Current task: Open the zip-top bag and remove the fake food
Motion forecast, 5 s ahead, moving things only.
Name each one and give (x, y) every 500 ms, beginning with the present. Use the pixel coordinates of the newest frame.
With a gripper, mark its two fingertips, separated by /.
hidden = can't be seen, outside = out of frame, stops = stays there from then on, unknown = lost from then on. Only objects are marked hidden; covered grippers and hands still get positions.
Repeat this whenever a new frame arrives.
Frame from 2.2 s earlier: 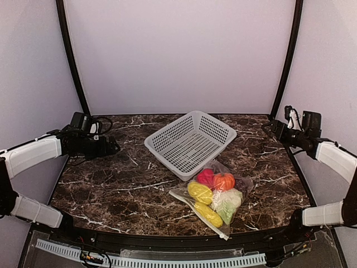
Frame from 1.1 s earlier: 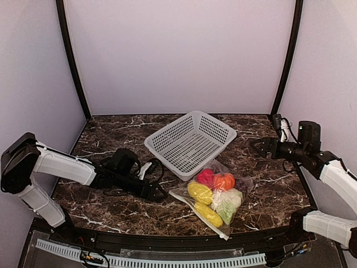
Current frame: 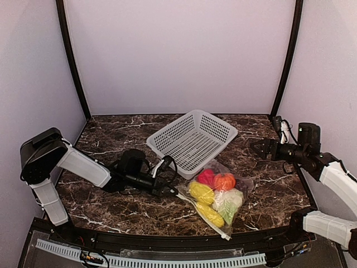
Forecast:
clear polka-dot zip-top bag: (215, 197) (206, 199) (173, 196) (156, 167) (152, 167) (152, 168) (150, 168) (148, 167) (149, 167) (150, 167) (152, 168)
white perforated plastic basket: (192, 143) (191, 141) (186, 139) stops
plump yellow toy vegetable: (201, 192) (198, 187) (169, 182) (148, 159) stops
yellow toy corn cob: (210, 214) (202, 213) (178, 206) (179, 166) (175, 167) (176, 173) stops
red toy pepper: (206, 178) (196, 176) (155, 182) (132, 172) (128, 169) (129, 166) (128, 166) (127, 165) (127, 165) (128, 166) (130, 168)
orange toy pumpkin: (224, 182) (217, 185) (187, 193) hidden hidden hidden hidden hidden hidden hidden hidden
pale green toy cabbage: (228, 204) (218, 209) (185, 210) (165, 178) (161, 179) (160, 180) (158, 180) (156, 179) (157, 179) (158, 180) (160, 181)
robot's left gripper: (177, 193)/(178, 193) (176, 174)/(177, 174) (160, 160)/(160, 160) (147, 135)/(147, 135) (136, 135)/(136, 135) (139, 136)/(139, 135) (139, 136)/(139, 136) (139, 136)/(139, 136) (139, 136)/(139, 136) (139, 136)/(139, 136) (128, 133)/(134, 131)
robot's right gripper: (251, 145)/(264, 145) (252, 144)/(265, 142) (250, 143)/(263, 140) (241, 148)/(251, 140) (215, 175)/(221, 161) (202, 179)/(206, 169) (199, 179)/(200, 174) (196, 182)/(197, 177) (195, 184)/(196, 179) (194, 180)/(194, 180) (196, 173)/(196, 173)

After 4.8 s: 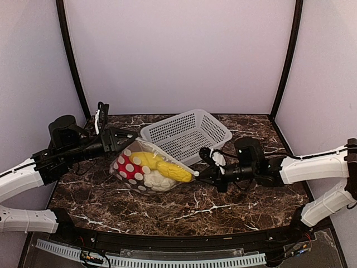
clear polka-dot zip-top bag: (151, 167) (154, 169) (162, 180) (162, 181) (161, 182) stops
plump yellow toy vegetable: (146, 160) (147, 161) (151, 171) (150, 173) (150, 174) stops
yellow toy corn cob: (175, 171) (172, 170) (176, 170) (175, 172) (174, 175) (173, 176) stops
red toy pepper: (129, 167) (133, 170) (145, 186) (145, 187) stops
pale green toy cabbage: (159, 180) (162, 181) (175, 186) (175, 188) (174, 189) stops
robot's left gripper: (135, 138)/(137, 134) (125, 130)/(135, 140) (138, 129)/(144, 151) (167, 154)/(168, 167) (180, 163)/(180, 170) (173, 168)/(173, 169) (175, 169)/(175, 169) (176, 169)/(176, 170) (176, 157)/(177, 175) (187, 154)/(187, 167) (189, 161)/(189, 167)
robot's right gripper: (196, 178)/(196, 178) (195, 175)/(195, 175) (197, 166)/(197, 166) (196, 169)/(196, 169) (194, 169)/(194, 169) (203, 175)/(204, 164) (196, 171)/(196, 164) (193, 168)/(193, 165) stops

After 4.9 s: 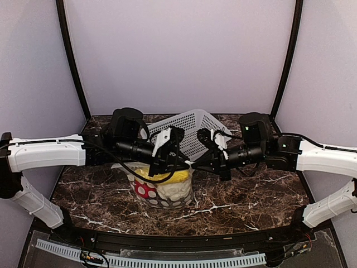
clear polka-dot zip-top bag: (160, 184) (163, 184) (175, 181) (186, 179) (186, 180) (186, 181) (187, 182) (187, 183) (187, 183) stops
plump yellow toy vegetable: (150, 176) (151, 176) (159, 175) (171, 175) (175, 173) (176, 174) (177, 175) stops
yellow toy corn cob: (170, 176) (173, 175) (184, 169) (196, 166) (196, 166) (189, 171) (184, 175) (183, 175) (183, 176) (183, 178) (182, 184)
red toy pepper: (146, 190) (147, 190) (158, 190) (170, 190) (172, 188) (172, 189) stops
pale green toy cabbage: (173, 191) (175, 190) (187, 186) (200, 184) (200, 183) (199, 185) (200, 186) (200, 186) (200, 186) (202, 187) (203, 189)
robot's left gripper: (189, 161)/(189, 167) (182, 163)/(182, 165) (161, 156)/(162, 158) (148, 156)/(149, 158) (143, 155)/(145, 162) (156, 142)/(159, 156) (167, 150)/(170, 161) (172, 141)/(174, 153) (174, 149)/(175, 161) (168, 158)/(168, 160) (171, 153)/(171, 154)
robot's right gripper: (192, 166)/(192, 166) (198, 165)/(198, 164) (212, 159)/(212, 159) (226, 155)/(226, 155) (224, 158)/(224, 158) (218, 160)/(218, 160) (218, 163)/(218, 163) (218, 164)/(218, 164) (219, 165)/(219, 165) (221, 166)/(221, 166) (217, 163)/(218, 145)

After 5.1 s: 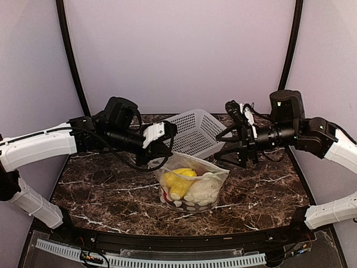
clear polka-dot zip-top bag: (190, 182) (192, 183) (190, 184) (189, 185) (189, 185) (191, 184) (199, 182) (202, 180) (202, 183) (202, 187) (202, 188)
plump yellow toy vegetable: (180, 176) (182, 177) (183, 179) (182, 179) (182, 179) (185, 180) (200, 170) (199, 170) (196, 173) (194, 176) (193, 176)
yellow toy corn cob: (182, 185) (175, 193) (174, 192) (174, 192) (174, 192) (176, 192) (186, 178) (188, 180) (185, 183) (183, 186) (183, 188)
red toy pepper: (173, 192) hidden (187, 189) (187, 189) (187, 189) (188, 189) hidden (195, 170) (197, 170) (201, 170) (201, 170)
orange toy pumpkin: hidden (197, 185) (197, 185) (196, 185) (196, 185) (199, 186) (214, 182) (216, 180) (214, 182) stops
pale green toy cabbage: (203, 190) (204, 192) (201, 197) (200, 199) (200, 199) (201, 199) (208, 195) (210, 196) (207, 199) (204, 201) (206, 202)
robot's left gripper: (172, 154)/(172, 155) (176, 153)/(176, 153) (178, 151)/(178, 152) (178, 151)/(178, 152) (178, 150)/(178, 151) (183, 147)/(183, 150) (209, 143)/(210, 144) (193, 139)/(197, 153) (165, 158)/(168, 175) (187, 177)/(185, 195) (197, 185)/(192, 206)
robot's right gripper: (214, 157)/(216, 139) (193, 154)/(196, 144) (187, 157)/(192, 146) (184, 159)/(189, 152) (183, 162)/(187, 158) (190, 162)/(190, 162) (207, 155)/(208, 155) (206, 157)/(206, 157) (193, 160)/(193, 160) (194, 166)/(194, 166) (193, 167)/(193, 167)

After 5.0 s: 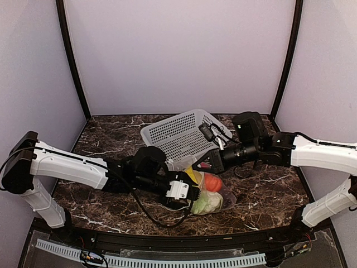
plump yellow toy vegetable: (193, 176) (193, 178) (195, 180) (195, 182) (194, 181) (195, 183) (191, 181) (188, 183) (185, 171) (171, 131) (171, 127)
red toy pepper: (201, 170) (201, 170) (204, 170) (204, 171) (203, 170) (203, 170) (201, 170) (194, 172) stops
robot's left gripper: (197, 185)/(192, 206) (200, 194)/(194, 210) (194, 198)/(193, 200) (192, 179)/(190, 196) (197, 173)/(192, 193) (203, 177)/(195, 194) (199, 178)/(192, 191) (193, 182)/(188, 198) (190, 165)/(190, 185) (166, 107)/(174, 116) (172, 122)/(181, 128)
robot's right gripper: (193, 167)/(193, 167) (193, 167)/(193, 167) (197, 168)/(197, 168) (199, 168)/(199, 168) (194, 167)/(194, 167) (193, 168)/(193, 168) (194, 169)/(194, 169) (196, 165)/(196, 165) (198, 165)/(198, 165) (203, 163)/(203, 163) (205, 163)/(205, 163)

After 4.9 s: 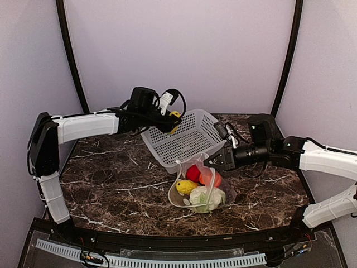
white perforated plastic basket: (186, 138) (186, 139) (178, 138) (170, 137) (163, 136) stops
plump yellow toy vegetable: (173, 122) (165, 141) (159, 139) (152, 138) (146, 136) stops
robot's left gripper: (171, 115)/(181, 122) (166, 131)/(175, 137) (145, 127)/(154, 132) (139, 127)/(150, 133) (136, 117)/(153, 126) (141, 117)/(156, 133) (163, 152)/(166, 179) (184, 178)/(181, 196) (185, 181)/(180, 198) (185, 174)/(181, 196) (183, 181)/(181, 196)
robot's right gripper: (205, 163)/(205, 163) (206, 162)/(207, 162) (207, 162)/(207, 162) (206, 162)/(206, 162) (202, 164)/(202, 164) (199, 164)/(199, 164) (195, 164)/(195, 164) stops

